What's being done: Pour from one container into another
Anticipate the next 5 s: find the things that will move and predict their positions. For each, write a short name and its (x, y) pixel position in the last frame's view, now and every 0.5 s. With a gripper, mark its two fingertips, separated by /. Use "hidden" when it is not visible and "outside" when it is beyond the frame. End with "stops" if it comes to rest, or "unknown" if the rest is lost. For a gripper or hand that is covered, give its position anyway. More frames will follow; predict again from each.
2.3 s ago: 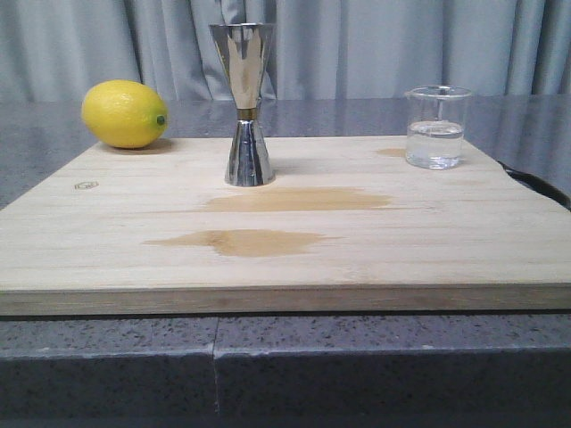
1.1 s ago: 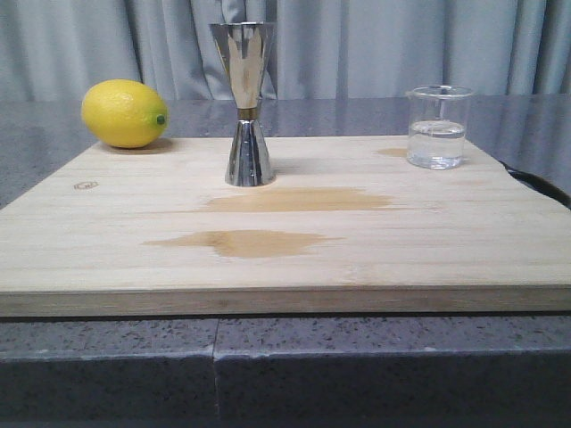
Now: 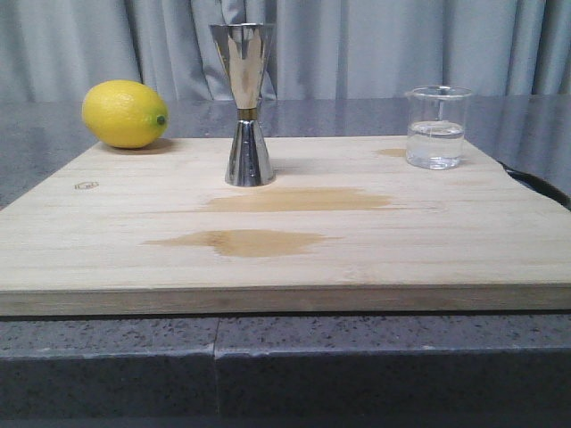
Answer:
robot's left gripper: outside outside outside outside outside (41, 6)/outside (97, 10)/outside (151, 56)/(155, 54) (239, 98)/(248, 97) (268, 115)/(280, 115) (288, 109)/(300, 110)

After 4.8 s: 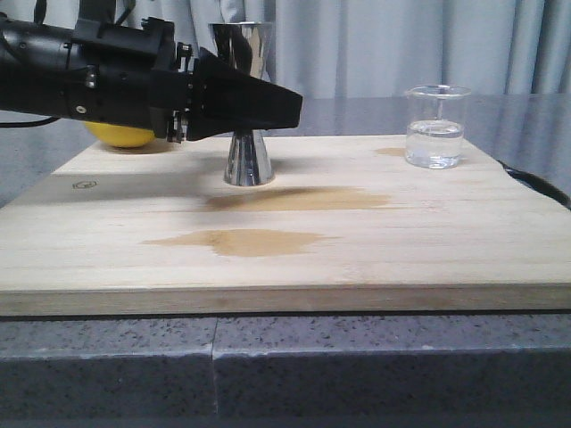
steel double-cone jigger: (245, 105) (247, 102) (252, 74) (258, 32) stops
robot's left gripper: (287, 111)/(300, 112) (293, 99)/(299, 99) (297, 72)/(303, 72) (303, 23)/(309, 22) stops
robot's right gripper: outside outside outside outside outside outside (402, 68)/(469, 62) (397, 100)/(460, 95) (383, 121)/(444, 108) (393, 122)/(446, 112) (396, 122)/(444, 112)

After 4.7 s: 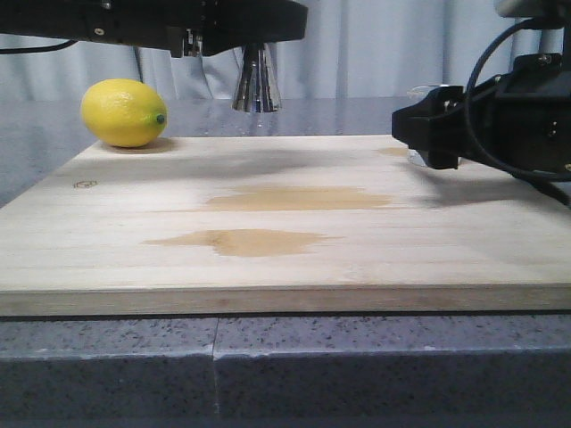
small clear glass beaker: (437, 128) (434, 127) (437, 117) (457, 37) hidden hidden hidden hidden hidden hidden hidden
robot's right gripper: (394, 122)/(446, 112) (401, 122)/(440, 113) (406, 107)/(446, 99) (431, 17)/(474, 9) outside outside outside outside outside outside outside

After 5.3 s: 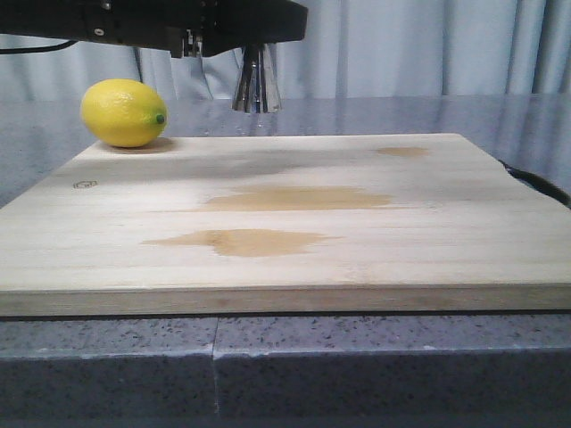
robot's right gripper: outside outside outside outside outside outside outside outside outside outside (434, 34)/(470, 27)

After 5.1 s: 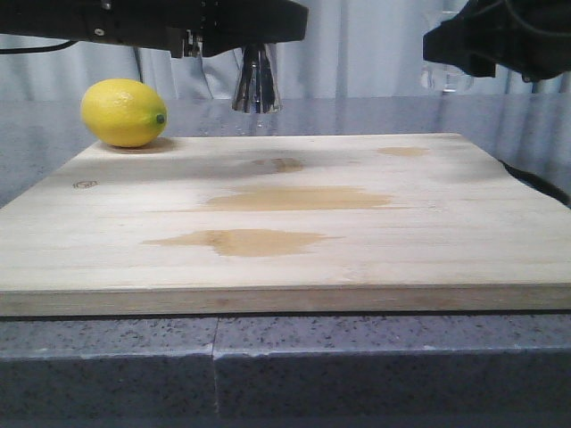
steel double-cone jigger: (257, 32) (257, 32) (257, 32) (257, 32) (257, 32) (257, 32) (257, 32) (256, 47) (253, 78) (252, 99) (248, 102)
small clear glass beaker: (450, 51) (426, 105) (419, 117) stops
robot's left gripper: (304, 23)/(310, 24) (304, 23)/(310, 24) (304, 23)/(310, 24) (304, 23)/(310, 24) (304, 23)/(310, 24) (304, 23)/(310, 24) (304, 23)/(310, 24) (303, 35)/(309, 35) (300, 75)/(305, 77) (297, 97)/(303, 98) (297, 101)/(302, 104)
robot's right gripper: (429, 50)/(464, 43) (405, 102)/(436, 94) (395, 117)/(431, 106) (410, 91)/(465, 78) (470, 70)/(543, 53) outside outside outside stops

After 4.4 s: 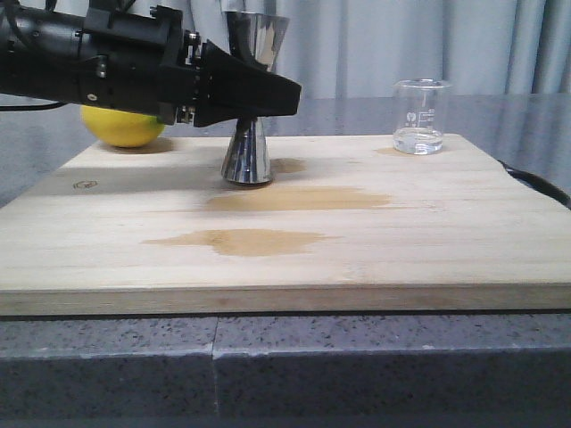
steel double-cone jigger: (252, 98) (249, 101) (245, 104) (242, 107) stops
robot's left gripper: (297, 96)/(303, 98) (297, 101)/(302, 104) (295, 100)/(304, 105) (274, 88)/(288, 99) (151, 17)/(170, 31) outside outside outside stops

